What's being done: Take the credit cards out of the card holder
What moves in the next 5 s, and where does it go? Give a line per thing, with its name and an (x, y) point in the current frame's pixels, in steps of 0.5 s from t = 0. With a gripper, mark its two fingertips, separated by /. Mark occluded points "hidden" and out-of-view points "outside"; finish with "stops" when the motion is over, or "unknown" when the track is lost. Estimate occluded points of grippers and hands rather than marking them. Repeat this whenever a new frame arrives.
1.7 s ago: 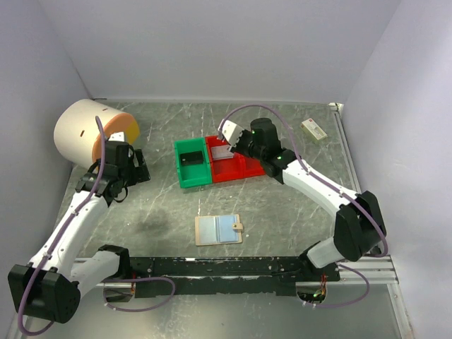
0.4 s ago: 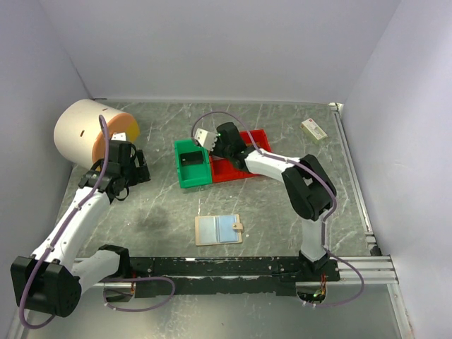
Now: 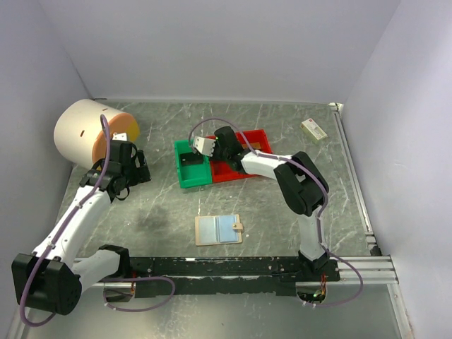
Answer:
robot's right gripper: (221, 150)/(222, 147) (221, 154)/(222, 148) (222, 156)/(223, 149) (222, 155)/(223, 148) (222, 151)/(224, 144) (223, 154)/(225, 147) (222, 152)/(225, 144) (225, 139)/(234, 136) (204, 206)/(214, 205) (194, 224)/(210, 219) (197, 226)/(213, 221)

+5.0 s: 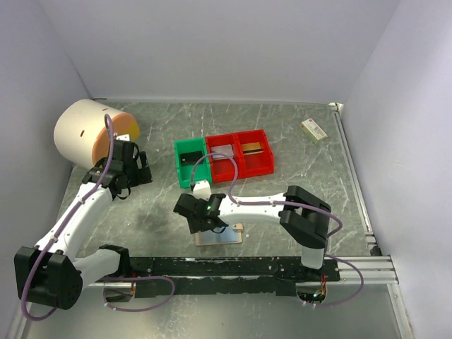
robot's left gripper: (123, 183)/(147, 177) (124, 183)/(147, 177) (124, 183)/(147, 177) (124, 183)/(147, 178) (124, 183)/(147, 178) (157, 191)/(176, 186) (187, 232)/(205, 231) (195, 238)/(204, 237) (197, 236)/(201, 235) stops
robot's right gripper: (197, 226)/(214, 222) (203, 225)/(213, 223) (199, 219)/(216, 214) (213, 229)/(234, 224) (215, 232)/(235, 229) (218, 232)/(238, 229) (222, 231)/(237, 229) (221, 230)/(229, 229) (216, 229)/(232, 227) (223, 228)/(242, 227) (224, 230)/(237, 228)

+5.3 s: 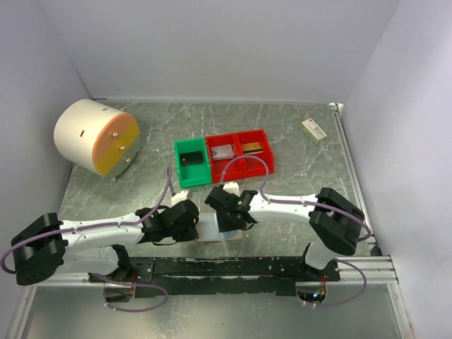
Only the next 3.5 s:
robot's left gripper: (197, 235)/(198, 235) (193, 233)/(198, 232) (179, 220)/(200, 216) (138, 176)/(161, 168) (105, 131)/(132, 123) (102, 138)/(130, 130) (106, 142)/(133, 133) (105, 143)/(132, 134)
robot's right gripper: (222, 229)/(232, 228) (217, 208)/(236, 206) (244, 170)/(266, 173) (286, 138)/(311, 147) (284, 106)/(313, 112) (291, 101)/(322, 103) (297, 100)/(329, 102) (296, 101)/(328, 102)

